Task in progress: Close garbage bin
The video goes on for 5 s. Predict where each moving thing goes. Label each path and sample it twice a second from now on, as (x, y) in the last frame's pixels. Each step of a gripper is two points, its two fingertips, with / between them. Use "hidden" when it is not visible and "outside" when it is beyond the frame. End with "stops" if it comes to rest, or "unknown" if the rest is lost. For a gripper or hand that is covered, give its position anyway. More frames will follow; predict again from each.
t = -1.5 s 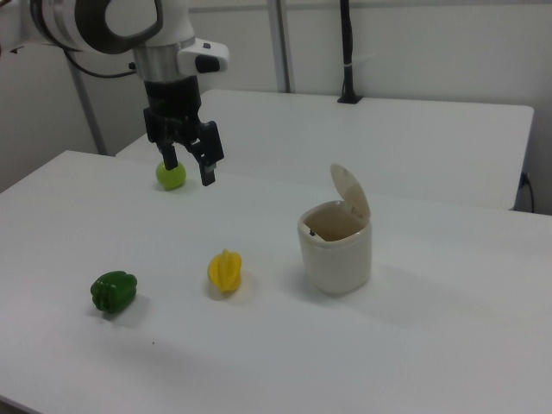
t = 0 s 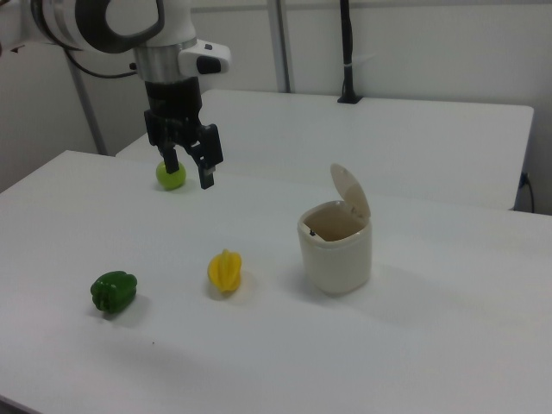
cream garbage bin lid: (350, 191) (350, 191) (350, 191) (350, 191) (350, 191) (350, 191) (350, 191) (348, 195) (344, 202) (339, 208) (336, 214)
gripper: (210, 186)/(177, 172) (241, 186)/(225, 178) (250, 180)/(247, 178) (298, 174)/(297, 173) (336, 178)/(335, 177) (364, 169)/(362, 167) (373, 170)/(372, 168) (366, 178)/(365, 176) (364, 179)/(362, 177) (349, 204)/(347, 202) (331, 213)/(329, 211)

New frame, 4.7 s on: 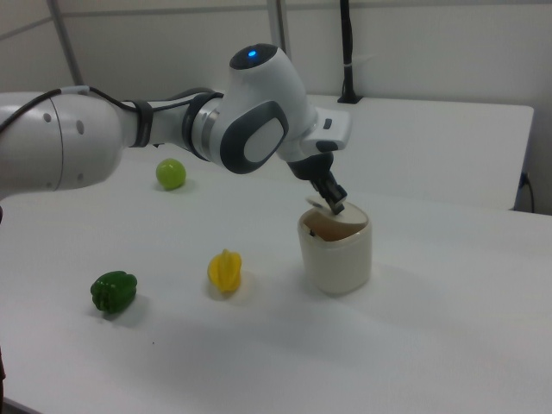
cream garbage bin lid: (338, 210) (335, 216) (335, 219) stops
gripper: (342, 210)/(340, 209) (328, 214)/(326, 213) (323, 218)/(321, 216) (319, 223)/(318, 222) (319, 224)/(318, 223) (321, 223)/(319, 221) (324, 204)/(321, 201) (290, 194)/(284, 190) (249, 190)/(236, 180) (195, 182)/(165, 167) (178, 188)/(146, 174)

